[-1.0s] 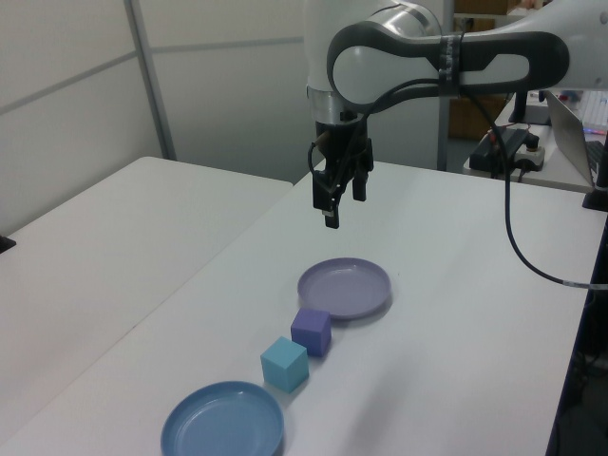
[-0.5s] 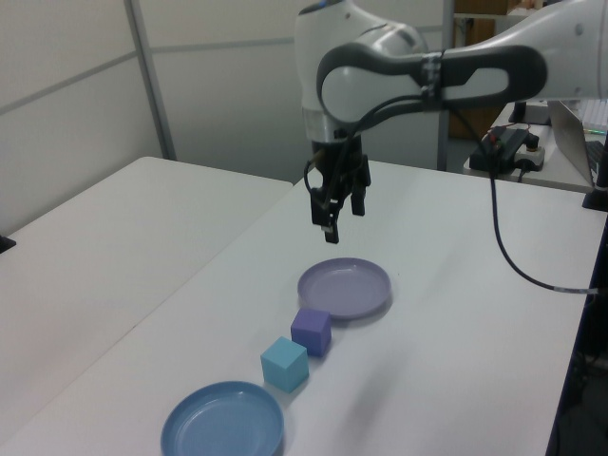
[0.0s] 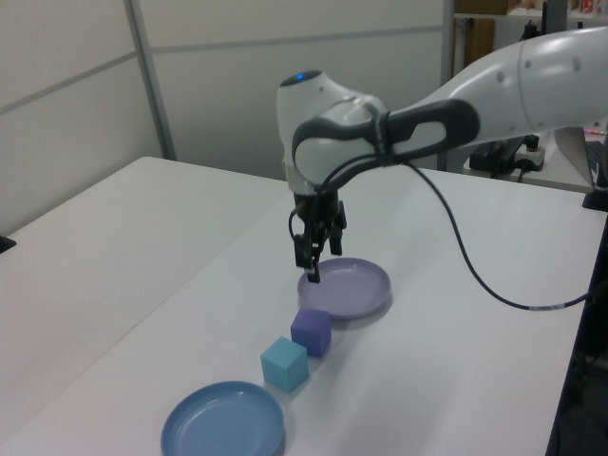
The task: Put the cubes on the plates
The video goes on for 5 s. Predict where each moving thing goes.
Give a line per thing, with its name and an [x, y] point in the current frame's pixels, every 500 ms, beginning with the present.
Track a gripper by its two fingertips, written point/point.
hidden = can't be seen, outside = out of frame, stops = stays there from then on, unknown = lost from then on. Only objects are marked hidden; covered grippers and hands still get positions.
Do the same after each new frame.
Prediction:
purple cube: [312, 332] [312, 332] [312, 332] [311, 331] [313, 312] [329, 282] [340, 277] [336, 284] stops
gripper: [337, 254]/[316, 279] [331, 292]/[314, 321] [326, 315]/[310, 347] [324, 325]/[313, 348] [322, 299]/[309, 319] [351, 274]/[335, 290] [357, 265]/[331, 285] [339, 274]/[312, 297] [305, 313]/[279, 342] [304, 334]/[279, 366] [303, 336]/[278, 367]

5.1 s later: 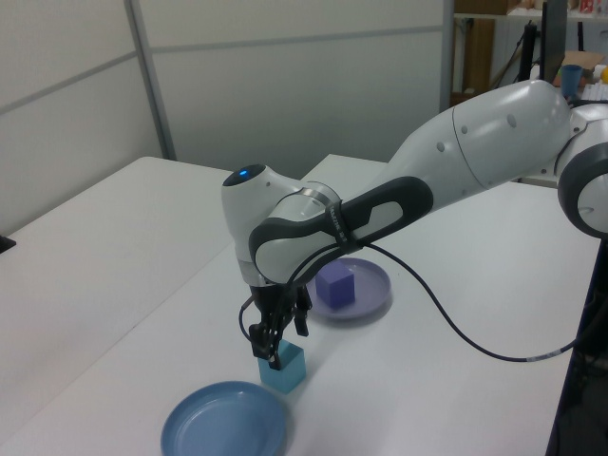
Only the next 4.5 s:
light blue cube: [282, 366] [282, 366] [272, 361] [251, 362] [234, 400] [234, 406] stops
gripper: [303, 336]/[277, 367] [302, 355]/[276, 386] [299, 352]/[281, 372] [266, 356]/[247, 378] [255, 387]/[232, 419] [284, 312]/[252, 349] [366, 213]/[335, 241] [374, 210]/[345, 238] [377, 203]/[345, 224] [373, 199]/[342, 219]

